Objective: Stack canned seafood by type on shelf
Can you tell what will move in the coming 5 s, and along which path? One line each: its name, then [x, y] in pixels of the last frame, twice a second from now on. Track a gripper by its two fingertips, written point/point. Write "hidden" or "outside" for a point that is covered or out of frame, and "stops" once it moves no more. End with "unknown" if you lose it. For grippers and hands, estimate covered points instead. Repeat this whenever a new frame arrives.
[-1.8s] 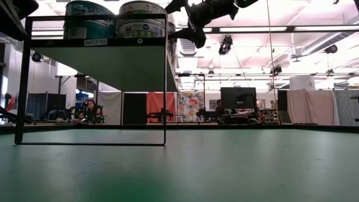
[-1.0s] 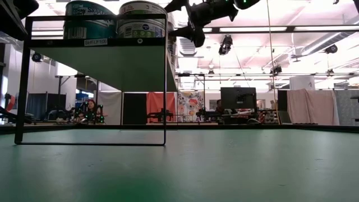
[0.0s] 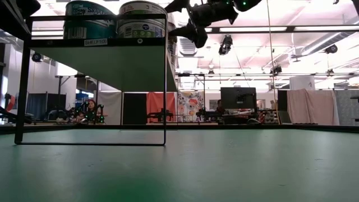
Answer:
robot's left gripper: [29, 29]/[29, 29] [29, 28]/[29, 28] [1, 27]/[1, 27] outside outside outside outside outside outside outside outside
robot's right gripper: [163, 13]/[170, 32] [163, 12]/[169, 31] outside outside outside outside outside outside outside outside outside

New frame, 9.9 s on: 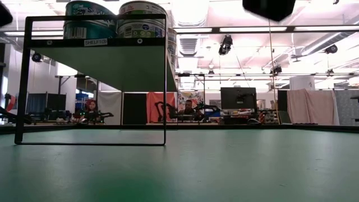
blue tuna can: hidden hidden hidden hidden hidden hidden hidden hidden [8, 143] [13, 143] [16, 144]
robot's right gripper: outside outside outside [80, 1]/[81, 2] outside outside [5, 55]/[6, 56] [83, 62]/[84, 62] [169, 46]/[170, 46] [48, 42]/[49, 44] [60, 58]/[61, 59]

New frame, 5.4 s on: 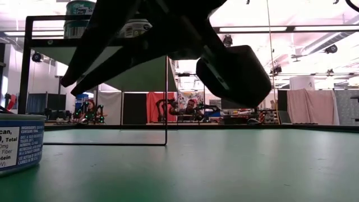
blue tuna can: [16, 144] [16, 144] [18, 145] [20, 145] [20, 145] [19, 144] [15, 143] [11, 142] [7, 130] [5, 114] [5, 114]
robot's right gripper: [78, 74]/[79, 75] [86, 84]/[87, 85] [67, 120]/[68, 120] [70, 120]/[71, 121] [64, 80]/[65, 81] [65, 83]/[67, 84] [50, 71]/[66, 86] [4, 54]/[75, 117] [4, 56]/[77, 120] outside/[71, 116] outside/[68, 115]

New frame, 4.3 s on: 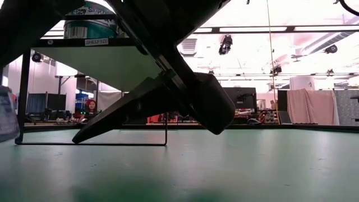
blue tuna can: [4, 114] [5, 114] [5, 114] [9, 114] [17, 98] [20, 95] [18, 35] hidden hidden hidden hidden
robot's left gripper: outside outside outside outside outside outside outside outside outside outside [68, 40]/[68, 40]
robot's right gripper: [3, 56]/[78, 121] outside/[66, 113] outside/[35, 142] outside/[20, 135] outside/[5, 116] outside/[8, 114] [3, 22]/[39, 59] outside outside outside [210, 8]/[210, 18]

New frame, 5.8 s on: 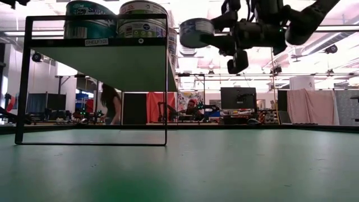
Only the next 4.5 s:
blue tuna can: [197, 33] [176, 30] [174, 31] [171, 33] [167, 36] [162, 37] [161, 36] [160, 35] stops
robot's right gripper: [200, 29]/[200, 38] [179, 23]/[180, 33] [175, 27]/[179, 37] [170, 32]/[174, 42] [166, 34]/[171, 44] [157, 31]/[161, 42] [156, 29]/[161, 40] [155, 25]/[160, 37] [155, 17]/[163, 36] [155, 14]/[163, 34]

